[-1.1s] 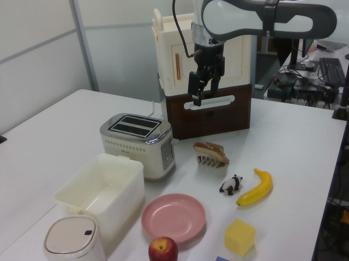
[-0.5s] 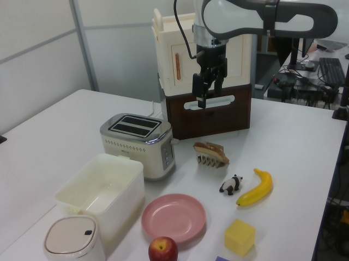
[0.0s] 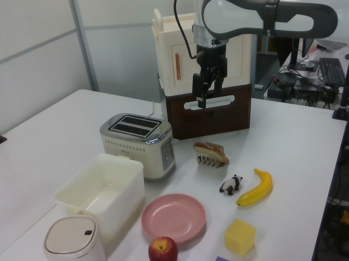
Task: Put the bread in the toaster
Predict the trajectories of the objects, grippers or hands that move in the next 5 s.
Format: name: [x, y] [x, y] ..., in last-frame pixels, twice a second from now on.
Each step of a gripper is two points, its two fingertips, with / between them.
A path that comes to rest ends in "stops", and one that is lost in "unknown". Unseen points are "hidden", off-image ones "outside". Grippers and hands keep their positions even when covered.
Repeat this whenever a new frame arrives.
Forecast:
slice of bread: [211, 154] [211, 154] [211, 154] [211, 154] [211, 154] [211, 154] [212, 152] [209, 145] [203, 126] [186, 104] [160, 88]
gripper: [217, 94]/[202, 107] [219, 94]/[204, 107] [217, 110]/[204, 124] [223, 124]/[210, 138] [223, 134]/[211, 149] [217, 138]/[206, 152] [213, 145]/[210, 149] [212, 144]/[210, 146] [207, 121]/[206, 123] [198, 86]/[197, 88] [167, 82]/[165, 84]

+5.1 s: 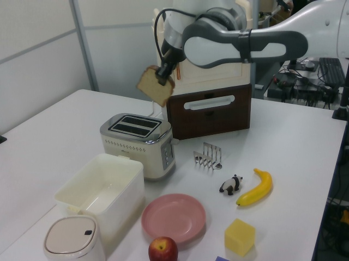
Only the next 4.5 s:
slice of bread: [156, 86] [140, 96] [135, 111] [136, 118] [137, 114] [138, 114] [139, 117] [136, 120] [132, 126] [128, 133]
gripper: [164, 81]/[162, 83] [147, 91]/[145, 93] [143, 109]/[141, 111] [143, 115]/[141, 117] [145, 109]/[143, 111] [145, 109]/[143, 111] [146, 115]/[144, 117] [150, 114]/[146, 118] [157, 109]/[144, 125] [176, 105]/[163, 121]

